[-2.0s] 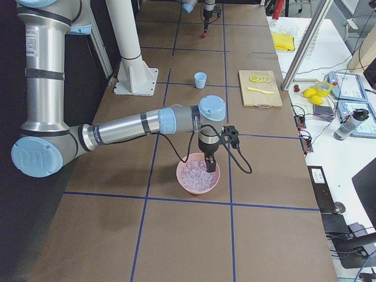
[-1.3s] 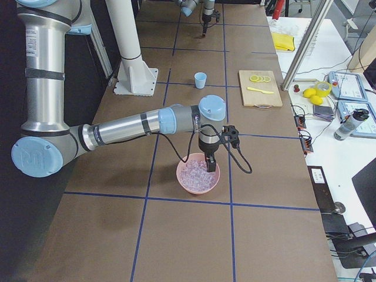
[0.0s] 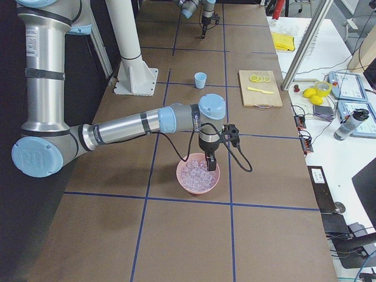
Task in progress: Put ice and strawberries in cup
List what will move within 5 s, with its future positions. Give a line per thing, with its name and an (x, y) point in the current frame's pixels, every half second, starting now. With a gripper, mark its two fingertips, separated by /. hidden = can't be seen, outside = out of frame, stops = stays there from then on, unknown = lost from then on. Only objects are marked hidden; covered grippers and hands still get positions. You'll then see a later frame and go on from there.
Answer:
red strawberry: (203, 37) (203, 36) (206, 36) (205, 50) (202, 66) (201, 68) (200, 73) (201, 80) stops
robot's left gripper: (203, 36)/(202, 39) (202, 37)/(202, 39) (205, 36)/(205, 38) (205, 51)/(205, 53) (201, 67)/(201, 68) (199, 69)/(199, 71) (199, 70)/(200, 72) (200, 71)/(201, 73) (204, 65)/(206, 67) (211, 39)/(212, 40) (213, 16)/(212, 18)

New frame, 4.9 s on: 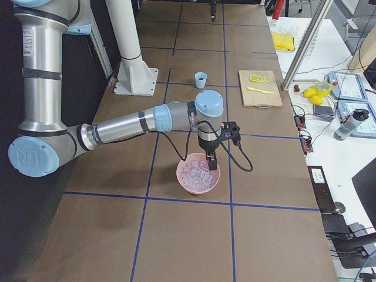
robot's left gripper: (213, 21)/(212, 22) outside/(210, 2) outside outside stops
robot's right gripper: (207, 150)/(212, 168) (206, 153)/(210, 172) (205, 159)/(208, 178) (202, 159)/(205, 178) (200, 163)/(202, 182) (191, 173)/(193, 193) (188, 172)/(189, 191) (187, 173)/(189, 192) (188, 175)/(190, 195) (187, 177)/(190, 197) (187, 178)/(188, 199)

